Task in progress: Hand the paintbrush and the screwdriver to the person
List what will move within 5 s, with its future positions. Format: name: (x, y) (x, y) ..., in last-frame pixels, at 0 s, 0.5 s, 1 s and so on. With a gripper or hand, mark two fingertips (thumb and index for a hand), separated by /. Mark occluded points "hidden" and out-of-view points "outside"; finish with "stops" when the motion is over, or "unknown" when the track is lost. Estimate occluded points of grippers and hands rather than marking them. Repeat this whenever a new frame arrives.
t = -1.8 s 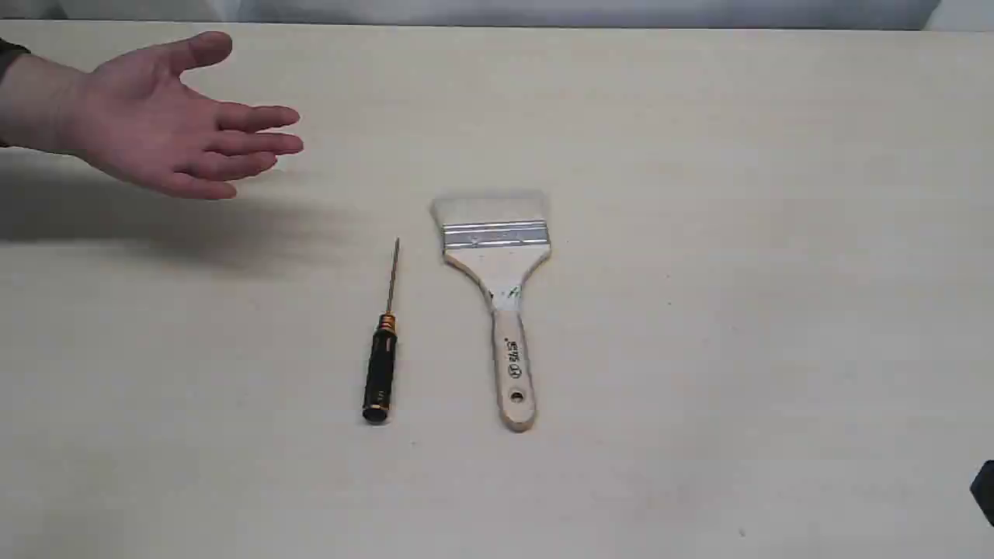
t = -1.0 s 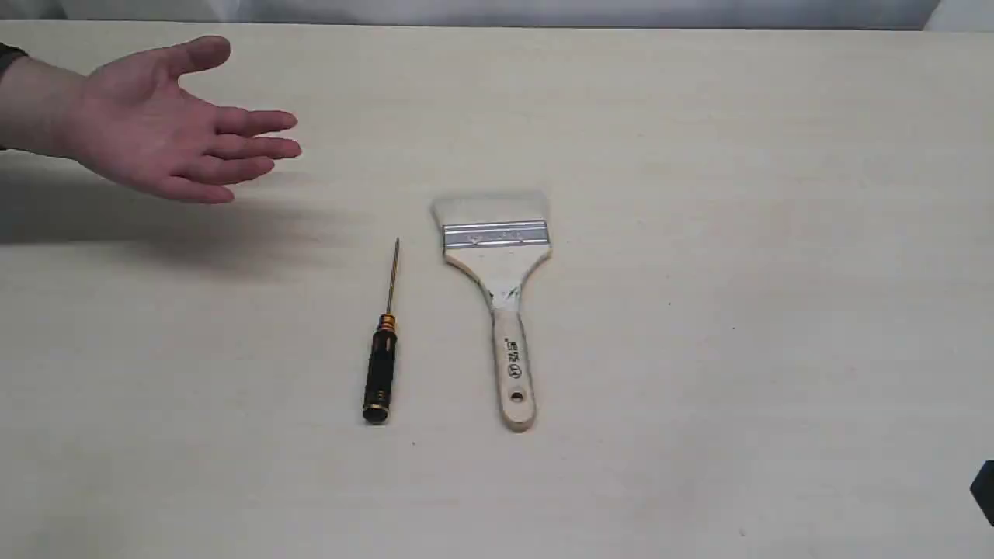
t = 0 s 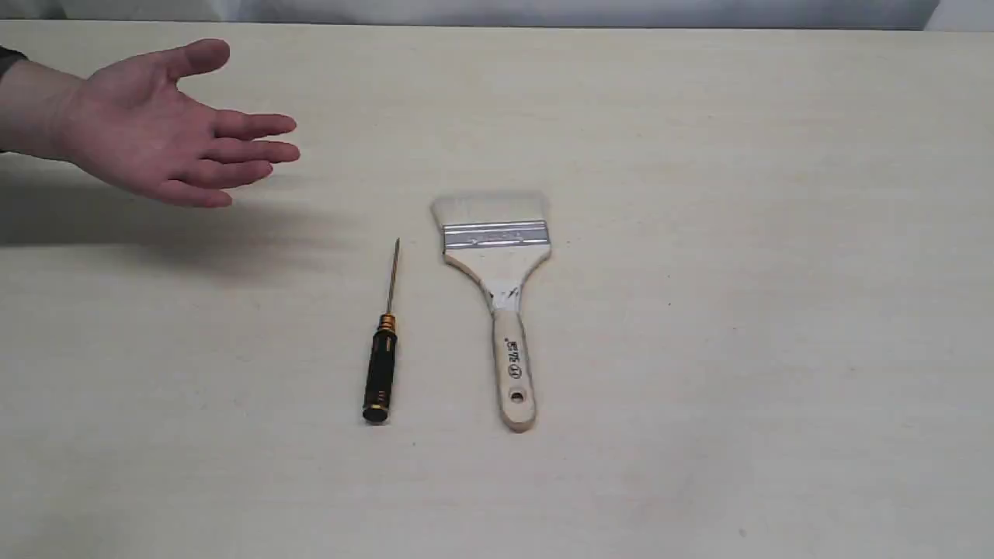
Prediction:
wide paintbrush with wooden handle: (499, 295) (499, 295) (499, 295) (499, 295) (499, 295) (499, 295) (499, 295) (499, 295) (490, 295) (459, 286) (405, 257)
person's hand: (225, 50)/(294, 124) (232, 48)/(299, 120) (241, 51)/(308, 122) (251, 65)/(319, 137) (254, 72)/(321, 145) (254, 73)/(321, 145) (256, 72)/(324, 142) (257, 74)/(325, 144) (259, 79)/(325, 151) (259, 86)/(323, 156) (258, 90)/(319, 158)
robot's right gripper: outside outside (858, 41)/(864, 42) (614, 216)/(616, 216) (569, 261)/(581, 251) (450, 197)/(522, 162) (441, 289)/(505, 258) (459, 322)/(520, 292) (473, 328)/(535, 308) (467, 325)/(501, 311) (381, 219)/(426, 202)

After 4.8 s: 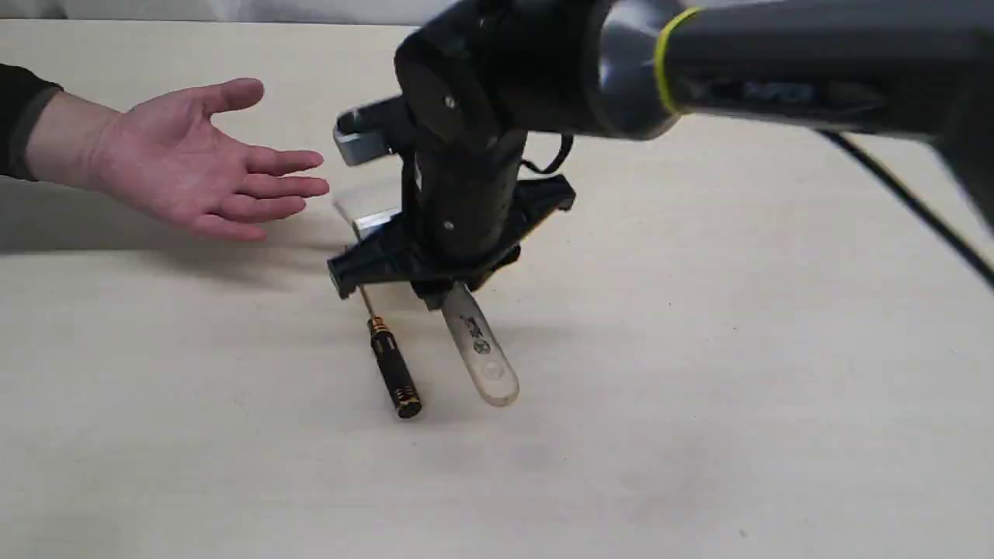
wide paintbrush with wooden handle: (436, 276) (358, 228) (279, 179) (216, 140) hidden hidden hidden hidden hidden hidden hidden
black and gold screwdriver: (382, 343) (383, 343) (383, 343) (384, 343) (384, 343) (384, 343) (384, 343) (383, 343) (372, 321) (278, 122) (224, 40)
person's hand: (259, 90)/(320, 158) (255, 90)/(318, 158) (252, 90)/(317, 158) (248, 90)/(315, 158) outside outside outside (274, 3)/(345, 53) (279, 15)/(348, 79) (280, 22)/(349, 87) (275, 36)/(347, 107)
robot's right gripper: (427, 300)/(464, 284) (255, 48)/(311, 37) (208, 159)/(251, 144) (158, 137)/(234, 113) (323, 96)/(413, 63) (360, 212)/(436, 173) (333, 316)/(396, 280) (352, 389)/(406, 355) (380, 367)/(403, 350) (278, 134)/(312, 120) (138, 23)/(174, 9)

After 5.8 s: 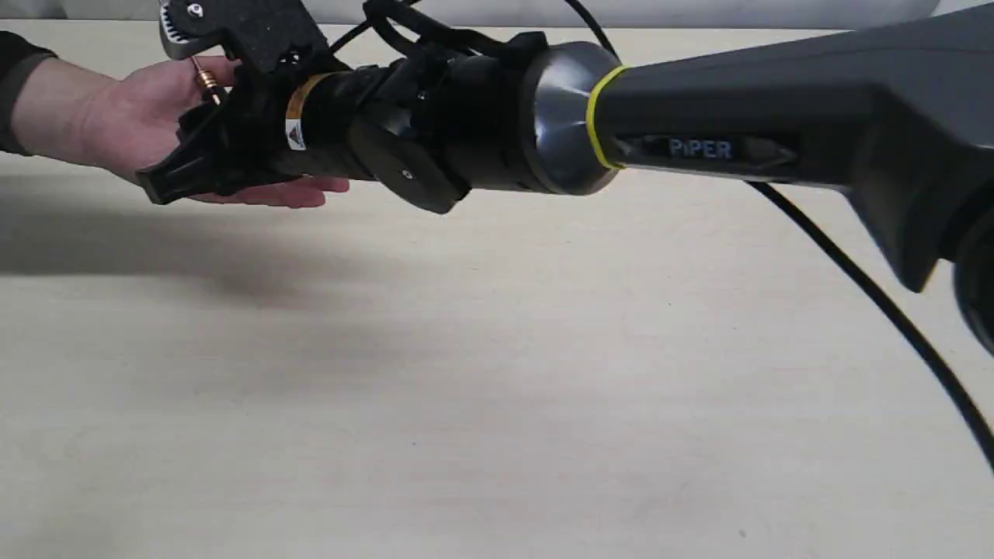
robot's right gripper: (176, 149)/(239, 120) outside outside outside outside outside outside outside outside outside outside

